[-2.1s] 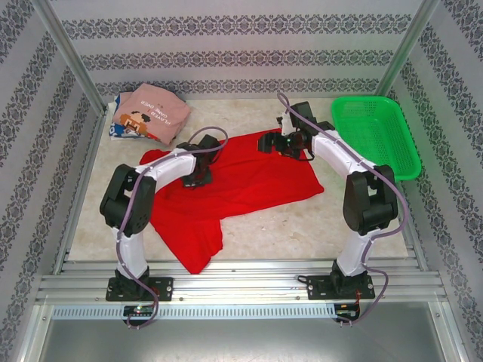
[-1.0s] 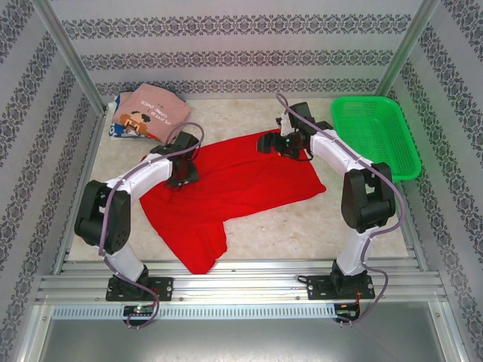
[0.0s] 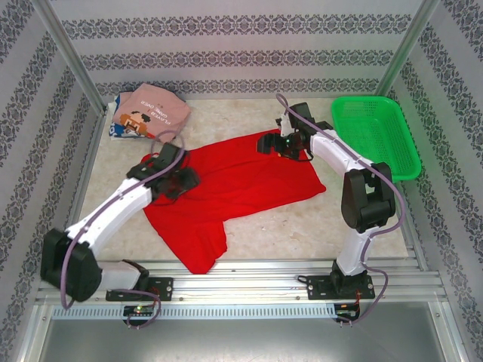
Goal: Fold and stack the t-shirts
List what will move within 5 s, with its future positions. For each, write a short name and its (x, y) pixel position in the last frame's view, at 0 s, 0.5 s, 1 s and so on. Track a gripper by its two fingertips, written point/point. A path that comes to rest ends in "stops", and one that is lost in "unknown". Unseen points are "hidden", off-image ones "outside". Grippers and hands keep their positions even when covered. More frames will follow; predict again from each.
robot's left gripper: (181, 189)/(195, 181) (159, 205)/(166, 195) (161, 197)/(167, 190) (164, 194)/(165, 194) (159, 187)/(160, 186) (157, 189)/(166, 184) (162, 191)/(165, 189) (160, 185)/(160, 184) (158, 192)/(158, 191) (155, 209)/(156, 208) (144, 217)/(157, 204)

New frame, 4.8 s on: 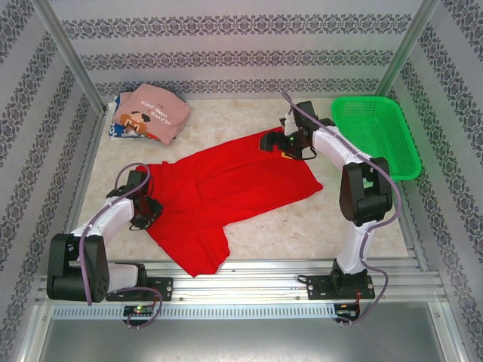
red t-shirt: (221, 193) (221, 193) (220, 191) (220, 188) (221, 183) (222, 175) stops
robot's left gripper: (153, 221)/(157, 216) (130, 189)/(145, 172) (134, 182)/(146, 169) (146, 166)/(147, 165) (146, 157)/(147, 156) (148, 145)/(152, 142) (128, 141)/(148, 124) (159, 219)/(181, 203) (171, 244)/(191, 230) (173, 258)/(189, 249) (178, 254)/(184, 250)
robot's right gripper: (262, 149)/(282, 155) (264, 136)/(284, 143) (269, 129)/(289, 136) (271, 131)/(287, 137) (290, 135)/(290, 135) (298, 130)/(300, 131) (299, 126)/(312, 134) (310, 186)/(325, 194) (316, 181)/(328, 190) (315, 178)/(326, 187) (311, 179)/(323, 187)

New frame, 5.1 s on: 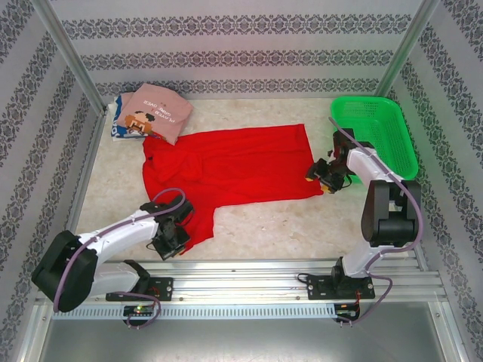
red t-shirt: (222, 173) (222, 173) (222, 173) (222, 175) (223, 176) (225, 172) (226, 169) (227, 166) stops
robot's left gripper: (179, 253)/(180, 252) (180, 245)/(181, 245) (177, 238)/(178, 238) (166, 233)/(166, 233) (157, 222)/(157, 221) (157, 192)/(157, 192) (156, 173)/(156, 173) (157, 162)/(158, 161) (157, 152)/(157, 152) (159, 152)/(160, 152) (147, 144)/(170, 133)
robot's right gripper: (309, 180)/(321, 188) (311, 189)/(325, 197) (312, 192)/(324, 198) (322, 193)/(322, 193) (326, 191)/(326, 191) (323, 170)/(323, 170) (320, 164)/(320, 164) (317, 159)/(318, 159) (317, 153)/(317, 153) (316, 152)/(316, 152) (308, 146)/(323, 150)

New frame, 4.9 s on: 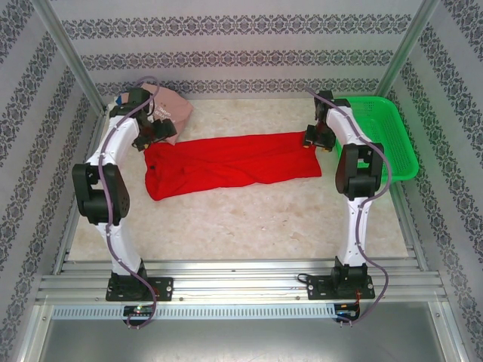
red t-shirt: (228, 162) (228, 162) (228, 162) (227, 162) (225, 163) (222, 165) (222, 168) (224, 176) (225, 180) stops
robot's left gripper: (150, 145)/(170, 135) (141, 194)/(161, 178) (153, 202)/(166, 189) (155, 191)/(163, 184) (150, 186)/(151, 186) (148, 189)/(149, 189) (149, 193)/(149, 193) (144, 202)/(144, 201) (129, 187)/(144, 177) (172, 191)/(184, 189) (173, 188)/(182, 188)
robot's right gripper: (309, 147)/(322, 150) (310, 164)/(327, 169) (308, 171)/(323, 176) (308, 173)/(321, 178) (312, 173)/(321, 177) (309, 178)/(319, 182) (312, 179)/(313, 179) (319, 189)/(320, 189) (314, 184)/(327, 188) (298, 171)/(323, 177) (295, 164)/(319, 169)

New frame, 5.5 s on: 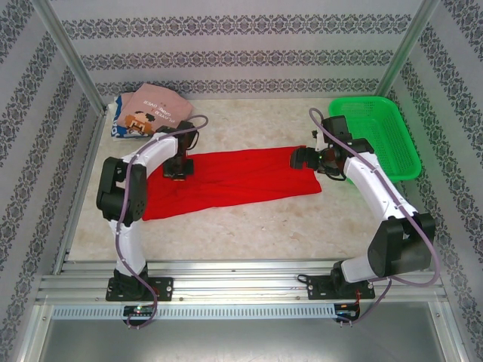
robot's left gripper: (179, 180)/(180, 180) (170, 195)/(187, 190) (175, 198)/(186, 186) (177, 197)/(181, 191) (179, 187)/(180, 184) (184, 170)/(184, 169) (191, 164)/(191, 163) (188, 160)/(200, 151) (186, 157)/(199, 146) (166, 184)/(182, 171) (152, 211)/(163, 201)
robot's right gripper: (295, 163)/(319, 167) (293, 162)/(318, 167) (290, 162)/(315, 166) (290, 162)/(314, 165) (290, 162)/(314, 165) (290, 163)/(314, 167) (290, 164)/(314, 168) (289, 164)/(313, 168) (287, 164)/(311, 169) (298, 170)/(322, 176) (293, 178)/(313, 183)

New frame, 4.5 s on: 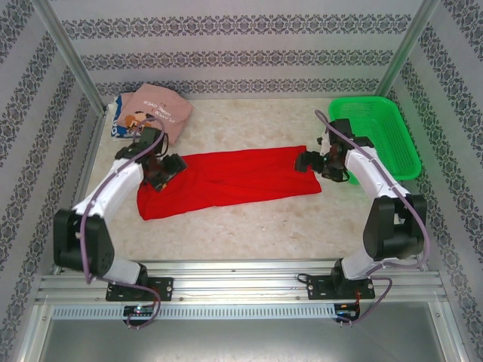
red t-shirt: (225, 180) (225, 179) (224, 177) (222, 176) (222, 176) (226, 175) (246, 179) (256, 183) stops
robot's left gripper: (167, 183)/(183, 170) (152, 212)/(163, 201) (149, 204)/(157, 197) (140, 196)/(154, 185) (144, 173)/(156, 164) (166, 173)/(170, 170) (192, 151)/(196, 150) (224, 139)/(232, 137) (224, 129)/(240, 123) (199, 114)/(210, 109) (204, 143)/(213, 139)
robot's right gripper: (298, 169)/(322, 176) (293, 178)/(313, 183) (294, 190)/(312, 194) (284, 201)/(304, 205) (282, 164)/(292, 166) (284, 172)/(289, 173) (287, 200)/(293, 200) (268, 220)/(274, 221) (261, 201)/(273, 204) (263, 159)/(274, 162) (251, 134)/(260, 138)

